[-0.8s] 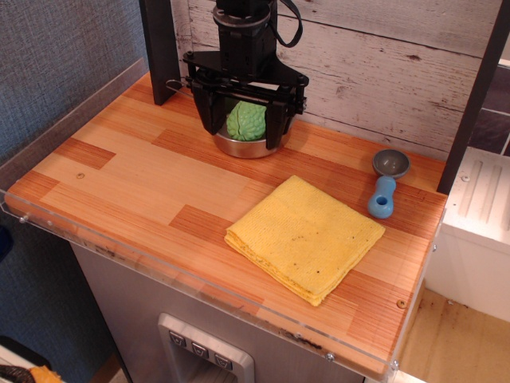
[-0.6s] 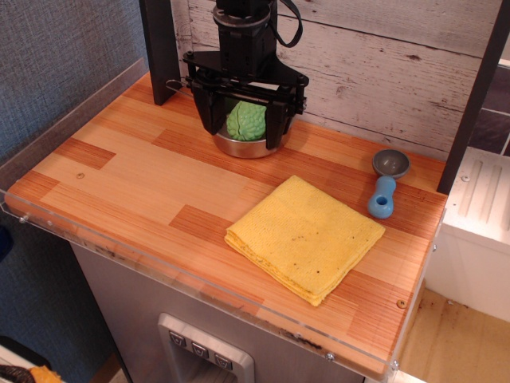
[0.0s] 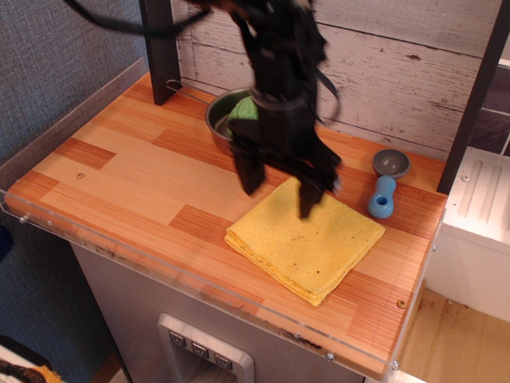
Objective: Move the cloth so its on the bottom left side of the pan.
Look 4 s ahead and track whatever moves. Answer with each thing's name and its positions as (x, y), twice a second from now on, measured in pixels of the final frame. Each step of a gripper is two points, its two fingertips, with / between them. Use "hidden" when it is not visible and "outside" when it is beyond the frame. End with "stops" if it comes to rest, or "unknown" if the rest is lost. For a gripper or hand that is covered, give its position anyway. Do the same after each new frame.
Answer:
yellow folded cloth: (305, 238) (307, 236) (298, 232) (235, 217) (174, 193) (126, 174) (96, 176) (77, 183) (77, 183)
black robot gripper: (250, 194)/(304, 218) (269, 225)/(319, 254) (265, 229)/(313, 258) (201, 217)/(247, 241) (141, 195)/(186, 214) (95, 176)/(138, 192) (65, 179)/(107, 194) (41, 181)/(83, 195) (52, 170)/(98, 184)

